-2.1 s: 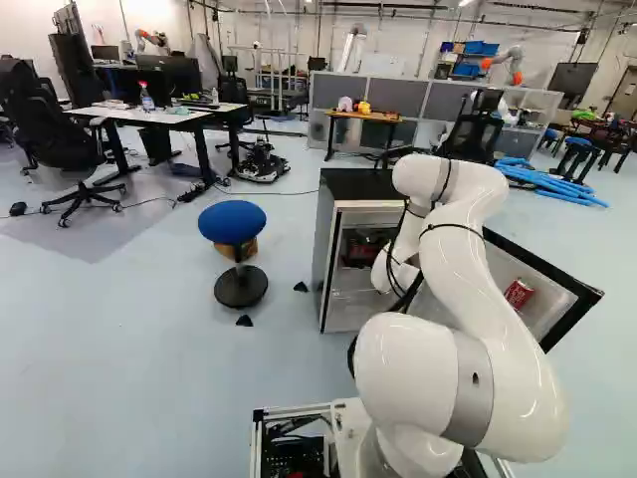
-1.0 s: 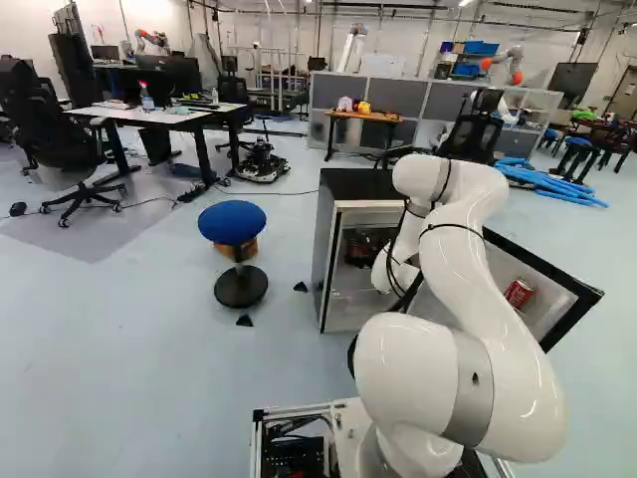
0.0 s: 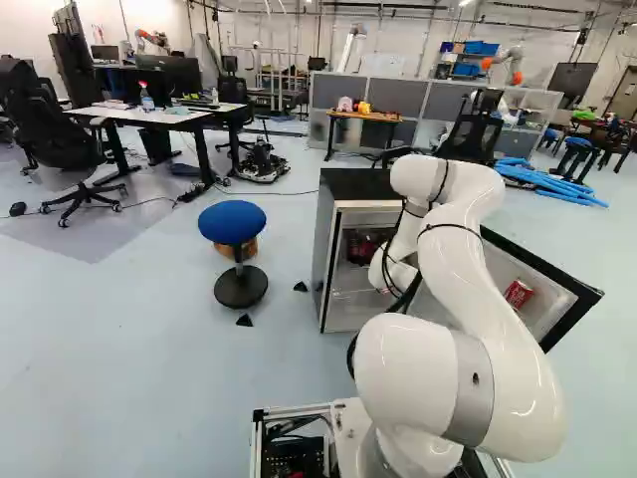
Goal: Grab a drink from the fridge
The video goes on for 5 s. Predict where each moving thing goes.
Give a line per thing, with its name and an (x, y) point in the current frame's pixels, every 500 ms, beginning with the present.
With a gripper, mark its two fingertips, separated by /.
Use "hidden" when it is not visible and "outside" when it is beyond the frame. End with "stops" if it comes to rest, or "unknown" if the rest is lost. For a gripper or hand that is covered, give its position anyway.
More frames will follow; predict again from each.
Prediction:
red soda can: (362, 247) (362, 247) (362, 247) (363, 246) (367, 247) (372, 248) (376, 250) (380, 252) (383, 251) (385, 248) (388, 244)
robot's right gripper: (346, 252)/(365, 249) (342, 250)/(361, 247) (344, 249)/(357, 246) (346, 248)/(355, 247) (350, 249)/(359, 248) (356, 250)/(366, 249) (366, 250)/(377, 251) (372, 253)/(384, 254) (375, 250)/(387, 251) (376, 244)/(389, 245) (379, 243)/(392, 244)

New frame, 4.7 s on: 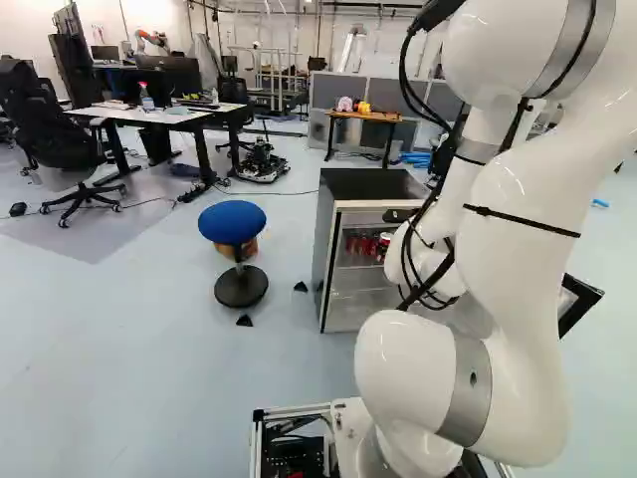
red soda can: (386, 247) (388, 242) (391, 237) (393, 231) (393, 225) (392, 221) hidden hidden hidden hidden hidden
robot's right gripper: (377, 244)/(390, 245) (380, 243)/(394, 243) (383, 235)/(397, 236) (386, 228)/(400, 228) (388, 220)/(403, 221) (389, 211)/(404, 212) (389, 198)/(404, 199) (388, 186)/(402, 187) (383, 175)/(397, 177) (376, 174)/(389, 175) (370, 173)/(382, 175)

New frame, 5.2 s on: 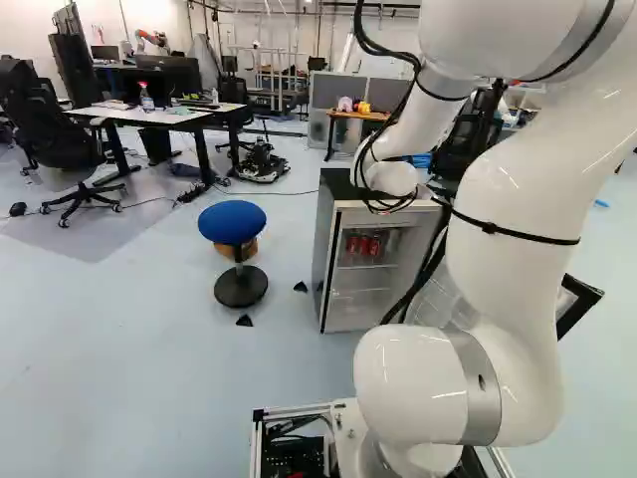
robot's right gripper: (367, 173)/(380, 175) (365, 174)/(377, 177) (364, 177)/(376, 179) (360, 176)/(381, 180) (356, 178)/(391, 184) (364, 183)/(401, 190) (375, 183)/(414, 189) (391, 186)/(432, 193) (405, 195)/(448, 204) (419, 203)/(464, 215) (432, 208)/(479, 222)

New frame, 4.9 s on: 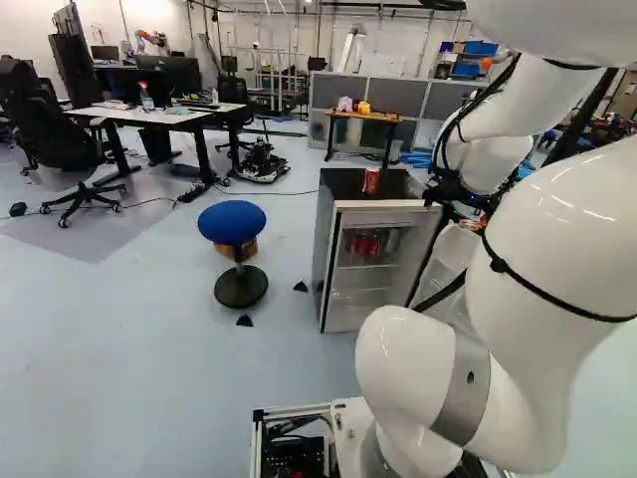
robot's right gripper: (429, 207)/(476, 221) (441, 211)/(490, 227) (450, 216)/(499, 233) (463, 215)/(512, 232) (477, 214)/(527, 232) (491, 214)/(541, 233) (501, 216)/(551, 237) (508, 220)/(556, 243) (504, 229)/(550, 253) (501, 235)/(546, 259) (501, 237)/(547, 262)

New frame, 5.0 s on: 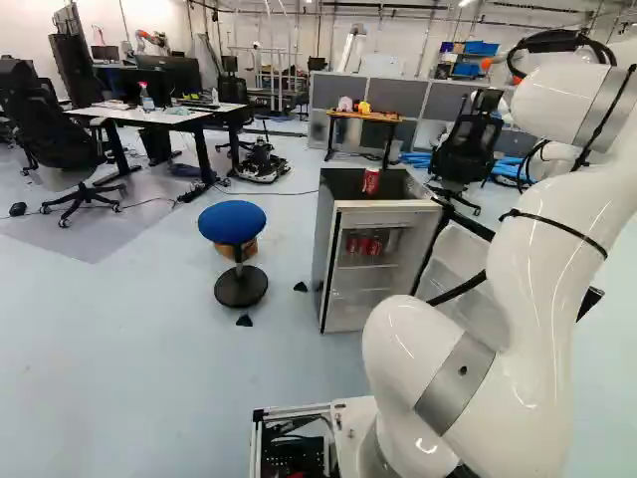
black mini fridge door: (494, 302) (494, 302) (492, 303) (486, 305) (478, 308) (468, 310) (455, 311) (441, 312) (426, 311) (413, 309) (402, 305)
robot's right gripper: (501, 237)/(547, 261) (502, 240)/(548, 265) (502, 243)/(550, 270) (502, 247)/(551, 276) (501, 252)/(551, 282) (497, 257)/(548, 288) (488, 259)/(539, 292) (476, 261)/(528, 294) (463, 263)/(514, 294) (446, 263)/(497, 293) (428, 261)/(478, 288)

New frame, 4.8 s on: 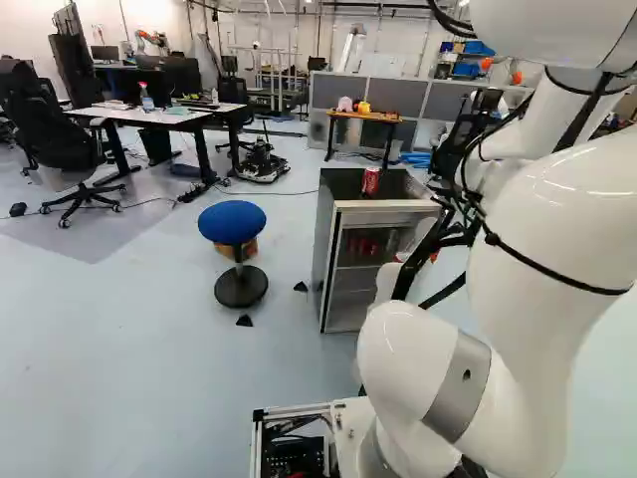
black mini fridge door: (405, 307) (396, 302) (392, 296) (388, 291) (385, 286) (383, 282) (382, 279) stops
robot's right gripper: (435, 262)/(485, 290) (417, 259)/(465, 283) (398, 253)/(444, 273) (382, 247)/(426, 262) (374, 240)/(416, 253) (367, 234)/(408, 245) (364, 232)/(405, 242) (366, 231)/(406, 240) (370, 232)/(410, 237) (370, 232)/(410, 233) (367, 230)/(406, 229)

